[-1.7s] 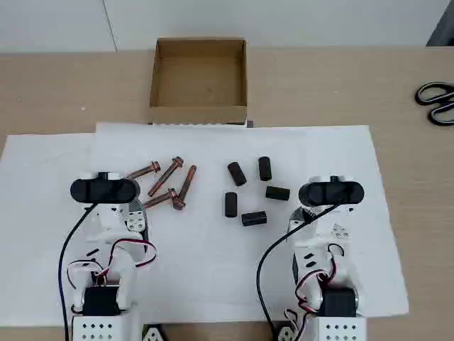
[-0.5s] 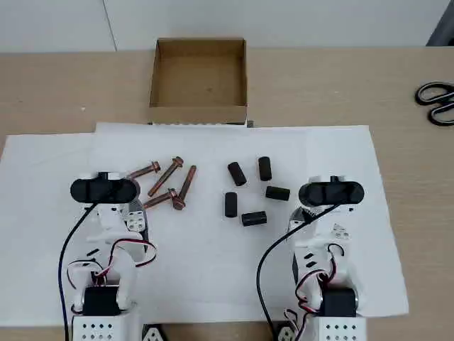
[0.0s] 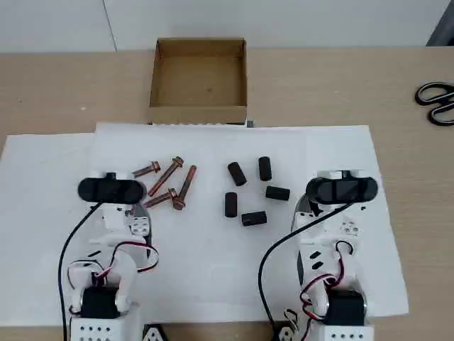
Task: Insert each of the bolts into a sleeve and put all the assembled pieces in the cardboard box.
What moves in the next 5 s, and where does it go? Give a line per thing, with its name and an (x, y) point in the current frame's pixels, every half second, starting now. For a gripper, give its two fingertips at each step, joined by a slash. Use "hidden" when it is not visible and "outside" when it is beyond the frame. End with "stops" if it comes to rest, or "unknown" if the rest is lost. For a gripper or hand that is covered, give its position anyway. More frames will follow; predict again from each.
black sleeve: (265, 168) (265, 168) (265, 168) (265, 168) (265, 168) (265, 169) (265, 169) (274, 166) (285, 164) (297, 164) (304, 165)
left gripper: (131, 196)/(137, 196) (115, 197)/(121, 198) (98, 199)/(105, 199) (92, 200)/(99, 201) (98, 199)/(106, 201) (100, 199)/(107, 200) (101, 198)/(108, 200) (98, 180)/(108, 184) (101, 166)/(113, 173) (114, 163)/(127, 176) (127, 163)/(138, 177)
right gripper: (308, 193)/(315, 191) (289, 181)/(301, 179) (271, 169)/(288, 167) (257, 166)/(278, 163) (253, 171)/(276, 169) (255, 171)/(274, 169) (258, 171)/(273, 169) (267, 168)/(281, 166) (278, 165)/(292, 164) (290, 165)/(304, 165) (297, 166)/(311, 166)

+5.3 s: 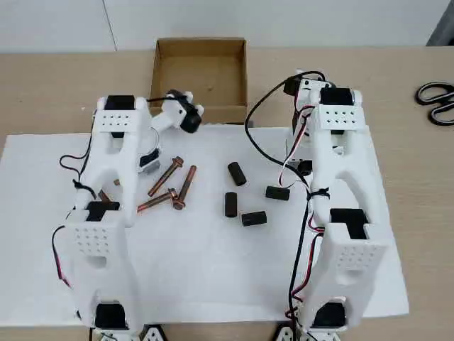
copper bolt: (137, 173) (138, 174) hidden (157, 197) (161, 188) (168, 182) (169, 183) (183, 194) (188, 197) (189, 198) (192, 202)
black sleeve: (304, 165) (304, 166) (306, 157) (304, 173) (286, 166) (248, 169) (223, 210) (216, 219) (216, 221) (215, 223) (211, 224)
left gripper: (133, 163)/(143, 177) (140, 168)/(144, 176) (135, 156)/(140, 162) (147, 167)/(156, 172) (156, 171)/(169, 172) (154, 169)/(169, 167) (152, 172)/(165, 165) (165, 182)/(180, 175) (170, 185)/(185, 178) (171, 186)/(187, 179) (174, 190)/(190, 184)
right gripper: (297, 166)/(311, 166) (297, 166)/(311, 166) (299, 158)/(313, 158) (296, 174)/(311, 173) (278, 169)/(293, 165) (242, 173)/(255, 166) (217, 215)/(229, 205) (211, 224)/(223, 214) (210, 226)/(222, 216) (209, 228)/(221, 218) (206, 229)/(218, 219)

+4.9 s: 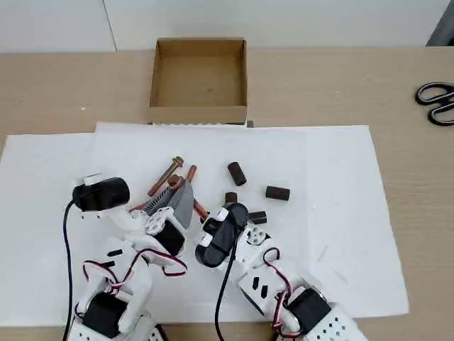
copper bolt: (189, 198) (203, 215) (209, 223) (211, 225) (212, 227) (230, 217) (256, 190) hidden hidden (222, 82) hidden
black sleeve: (211, 224) (210, 224) (210, 224) (210, 224) (211, 224) (228, 213) hidden hidden hidden hidden hidden
left gripper: (171, 187)/(187, 180) (185, 204)/(201, 199) (188, 206)/(210, 205) (182, 199)/(215, 202) (177, 192)/(220, 199) (151, 180)/(165, 182) (145, 186)/(152, 186) (152, 199)/(158, 200) (154, 202)/(160, 204) stops
right gripper: (206, 229)/(218, 219) (205, 229)/(217, 219) (204, 229)/(217, 219) (205, 229)/(217, 219) (205, 229)/(217, 219) (222, 218)/(235, 208) (247, 190)/(261, 182) (242, 117)/(256, 110) (224, 85)/(237, 78) (214, 83)/(225, 73) (207, 79)/(226, 63)

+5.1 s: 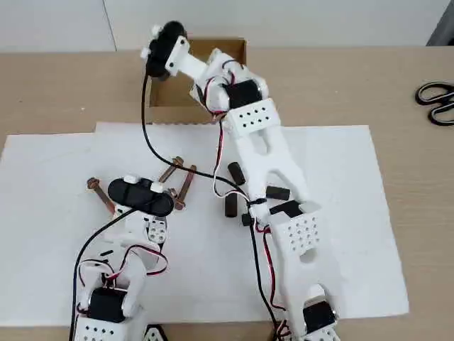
black sleeve: (237, 173) (237, 173) (237, 173) (237, 173) (237, 173) (237, 173) (242, 169) (264, 160) (285, 176) (289, 191) (293, 206)
left gripper: (155, 202)/(160, 204) (151, 201)/(157, 202) (141, 199)/(147, 200) (141, 199)/(147, 200) (141, 199)/(147, 200) (141, 199)/(147, 200) (139, 197)/(145, 197) (127, 179)/(134, 180) (106, 149)/(114, 150) (93, 164)/(100, 162) (79, 179)/(87, 174)
right gripper: (206, 77)/(226, 60) (207, 104)/(238, 89) (223, 153)/(249, 145) (222, 173)/(248, 164) (223, 178)/(247, 168) (230, 177)/(243, 170) (235, 173)/(248, 167) (257, 162)/(271, 157) (278, 178)/(292, 174) (282, 193)/(296, 189) (286, 207)/(300, 204)

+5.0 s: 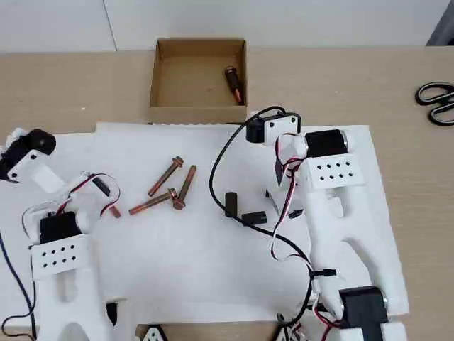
black sleeve: (293, 206) (293, 210) (294, 212) (294, 212) (294, 212) (294, 212) (294, 212) (294, 212) (295, 208) (298, 202) (300, 196)
copper bolt: (104, 198) (104, 198) (104, 198) (104, 198) (104, 198) (104, 198) (104, 198) (110, 198) (124, 187) (140, 173) (154, 164)
left gripper: (79, 179)/(87, 174) (86, 186)/(96, 179) (89, 191)/(104, 180) (91, 196)/(111, 180) (96, 203)/(118, 187) (85, 200)/(106, 182) (87, 200)/(107, 182) (98, 196)/(108, 188) (114, 181)/(123, 176) (131, 162)/(142, 159) (145, 149)/(158, 148)
right gripper: (286, 207)/(300, 204) (286, 211)/(301, 207) (287, 213)/(301, 210) (287, 213)/(301, 210) (287, 213)/(301, 210) (287, 213)/(301, 210) (287, 213)/(301, 210) (287, 213)/(301, 210) (288, 210)/(303, 206) (290, 205)/(305, 202) (293, 199)/(308, 196)

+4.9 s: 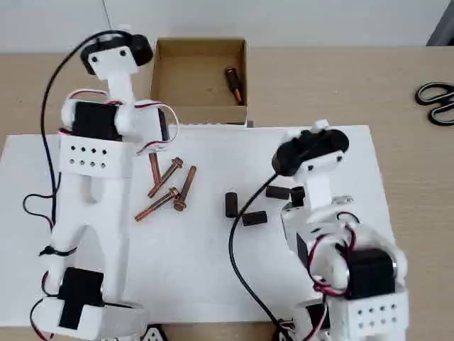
black sleeve: (299, 198) (304, 186) (284, 188) (235, 213) (219, 227) (216, 222) (219, 214) (223, 212) (219, 214) (216, 213) (215, 213)
copper bolt: (153, 162) (159, 170) (164, 180) (168, 185) (180, 185) (187, 188) (192, 193) (197, 198) (197, 198) (204, 207) (210, 215)
left gripper: (145, 148)/(157, 146) (149, 155)/(164, 154) (150, 167)/(167, 165) (148, 177)/(166, 170) (159, 178)/(177, 171) (166, 180)/(184, 173) (171, 184)/(190, 178) (176, 189)/(195, 182) (175, 189)/(194, 183) (183, 199)/(201, 193) (190, 207)/(207, 202)
right gripper: (292, 202)/(307, 198) (296, 190)/(312, 185) (277, 193)/(291, 186) (229, 219)/(242, 209) (214, 233)/(226, 223) (211, 228)/(223, 217) (214, 220)/(226, 209) (218, 218)/(230, 207) (214, 221)/(226, 209) (210, 221)/(219, 205) (207, 221)/(216, 201)

